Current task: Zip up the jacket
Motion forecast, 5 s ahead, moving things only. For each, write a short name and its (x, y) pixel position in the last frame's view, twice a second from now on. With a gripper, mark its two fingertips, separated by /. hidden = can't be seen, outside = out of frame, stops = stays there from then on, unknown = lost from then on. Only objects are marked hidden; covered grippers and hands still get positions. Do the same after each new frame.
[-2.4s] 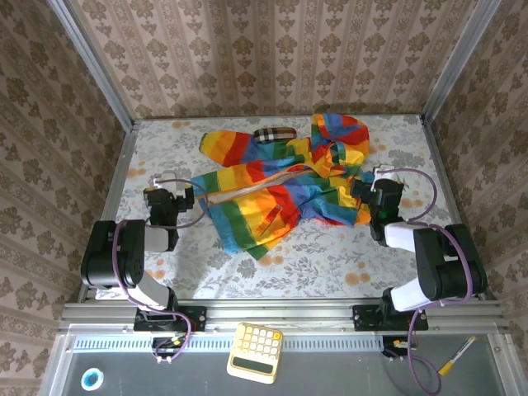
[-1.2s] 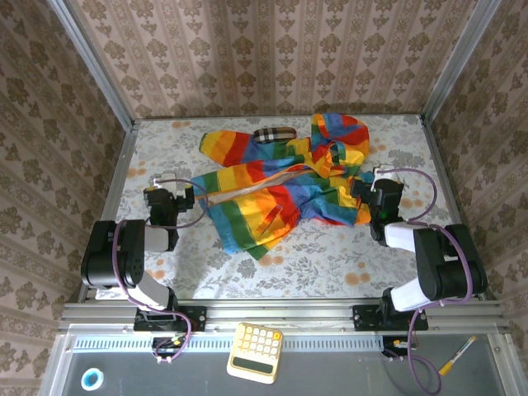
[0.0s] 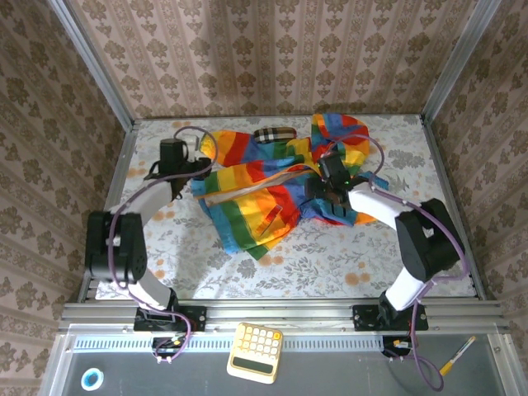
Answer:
rainbow striped jacket: (285, 183) (288, 184) (296, 186) (297, 186) (297, 187) (294, 189) stops
robot's left gripper: (192, 162)/(206, 163) (221, 195)/(229, 196) (269, 231)/(278, 234) (255, 192)/(264, 193) (276, 176)/(282, 177) (262, 189)/(268, 188) (253, 196)/(263, 195) (238, 205)/(249, 206) (236, 261)/(244, 263) stops
robot's right gripper: (312, 186)/(335, 186) (323, 193)/(335, 194) (328, 177)/(340, 178) (337, 185)/(354, 187) (335, 196)/(345, 197) (333, 181)/(342, 182) (330, 177)/(346, 179) (312, 211)/(329, 209) (280, 238)/(291, 236) (262, 245)/(272, 244) (262, 244)/(265, 244)

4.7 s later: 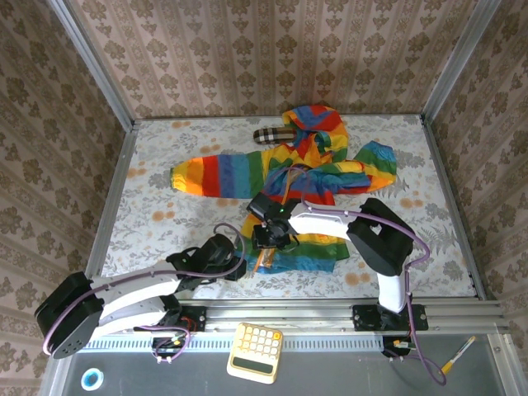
robot's left gripper: (236, 265)/(243, 266) (237, 264)/(244, 265) (248, 249)/(257, 251) (265, 257)/(274, 261) (264, 253)/(271, 256) (234, 255)/(247, 256) (244, 256)/(248, 256) (258, 247)/(258, 247) (253, 251)/(253, 251) (251, 251)/(251, 251) (249, 252)/(250, 252)
robot's right gripper: (258, 246)/(268, 245) (263, 242)/(263, 242) (275, 231)/(276, 231) (287, 233)/(295, 233) (289, 236)/(294, 236) (269, 249)/(273, 249) (265, 248)/(271, 249) (271, 241)/(277, 243) (267, 246)/(274, 248) (256, 252)/(264, 255) (254, 249)/(259, 251)

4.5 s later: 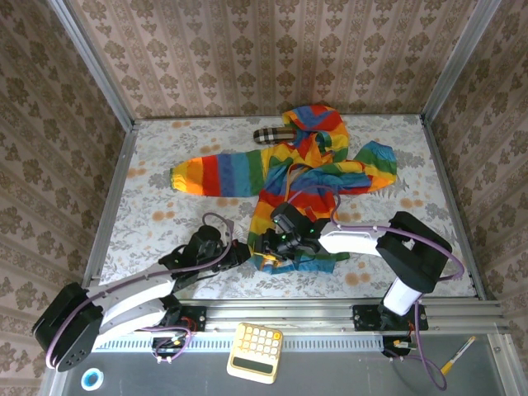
robot's left gripper: (251, 251)/(251, 251) (247, 254)/(249, 253) (243, 255)/(252, 258) (247, 263)/(257, 275) (250, 260)/(260, 271) (258, 259)/(267, 270) (260, 262)/(260, 262) (260, 254)/(260, 254) (263, 256)/(263, 256) stops
robot's right gripper: (255, 252)/(263, 255) (255, 249)/(260, 251) (266, 253)/(270, 254) (277, 256)/(278, 257) (282, 252)/(283, 252) (288, 253)/(288, 253) (298, 251)/(299, 251) (298, 250)/(301, 250) (288, 238)/(297, 241) (269, 244)/(276, 246) (272, 235)/(282, 238)

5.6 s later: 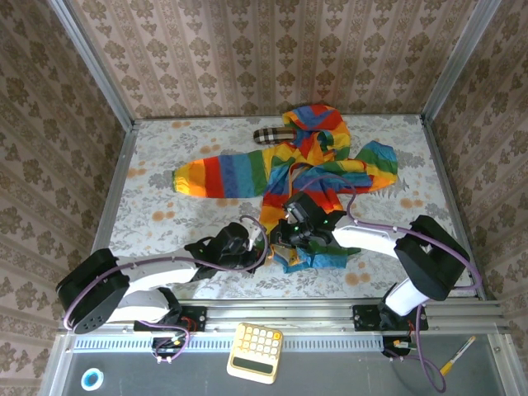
robot's left gripper: (265, 255)/(265, 255) (257, 244)/(268, 249) (264, 250)/(274, 251) (272, 253)/(278, 253) (272, 253)/(277, 253) (255, 242)/(264, 242) (256, 247)/(263, 245) (260, 247)/(263, 246) (261, 247)/(265, 245) (263, 246)/(263, 246) (262, 249)/(262, 249)
robot's right gripper: (271, 241)/(272, 242) (274, 232)/(274, 232) (281, 234)/(281, 234) (283, 249)/(289, 250) (290, 248)/(290, 248) (280, 238)/(280, 238) (265, 230)/(265, 230) (264, 230)/(264, 230) (263, 231)/(263, 231) (263, 235)/(263, 235) (273, 235)/(283, 237)

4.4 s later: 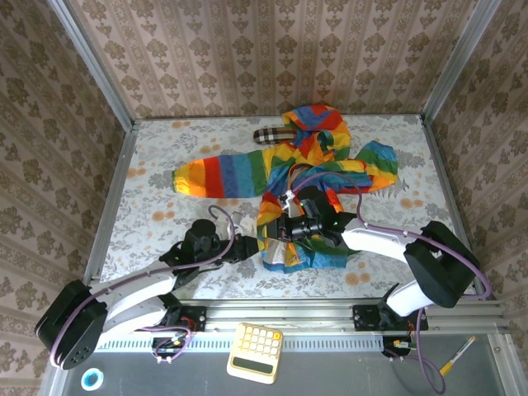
robot's left gripper: (262, 246)/(263, 245) (262, 248)/(262, 248) (259, 251)/(259, 251) (259, 253)/(259, 253) (260, 252)/(260, 252) (264, 239)/(264, 239) (268, 227)/(268, 227) (276, 225)/(276, 225) (275, 227)/(275, 227) (280, 235)/(280, 235) (269, 228)/(269, 228)
robot's right gripper: (263, 234)/(263, 234) (268, 235)/(277, 237) (298, 251)/(309, 250) (300, 256)/(311, 254) (298, 249)/(298, 249) (300, 241)/(300, 241) (298, 233)/(298, 233) (294, 237)/(294, 237) (293, 234)/(293, 234) stops

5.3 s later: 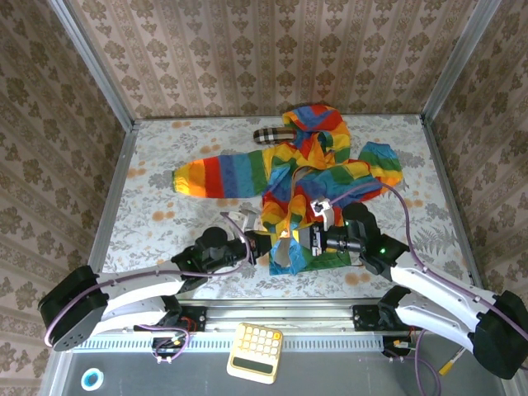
robot's left gripper: (275, 236)/(275, 236) (279, 237)/(279, 237) (280, 236)/(280, 236) (266, 225)/(266, 225) (269, 229)/(269, 229) (272, 228)/(272, 228) (273, 229)/(273, 229) (274, 229)/(274, 229) (276, 229)/(276, 229) (273, 231)/(273, 231) (276, 236)/(276, 236)
robot's right gripper: (294, 232)/(294, 232) (289, 235)/(289, 234) (287, 237)/(288, 236) (288, 237)/(288, 237) (286, 240)/(286, 240) (285, 242)/(285, 242) (285, 239)/(285, 239) (286, 238)/(286, 238) (287, 236)/(287, 236) stops

